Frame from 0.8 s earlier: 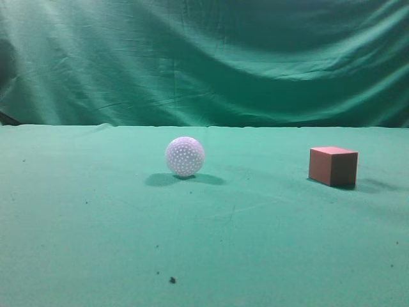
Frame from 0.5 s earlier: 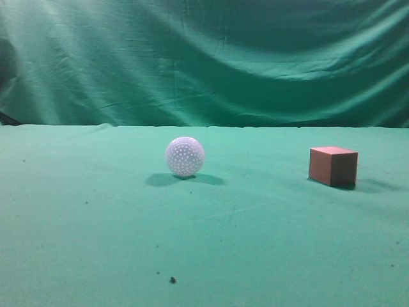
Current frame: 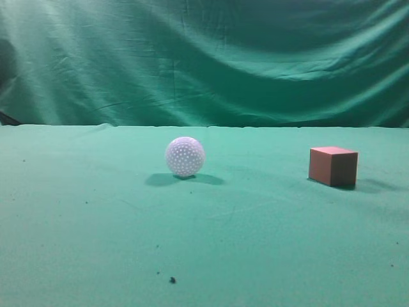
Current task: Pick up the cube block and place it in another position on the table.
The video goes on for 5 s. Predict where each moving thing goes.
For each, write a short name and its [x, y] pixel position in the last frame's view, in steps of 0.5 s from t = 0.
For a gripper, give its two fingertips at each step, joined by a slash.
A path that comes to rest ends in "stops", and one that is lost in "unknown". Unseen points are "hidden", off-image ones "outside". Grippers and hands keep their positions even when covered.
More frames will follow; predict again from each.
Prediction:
red cube block: [333, 166] [333, 166] [333, 166] [333, 166] [333, 166] [323, 131] [317, 109] [320, 135] [321, 141] stops
black robot gripper: outside outside outside outside [338, 127]/[368, 128] [313, 123]/[344, 123] [309, 104]/[332, 105] [309, 129]/[340, 130] [335, 58]/[350, 59] outside outside

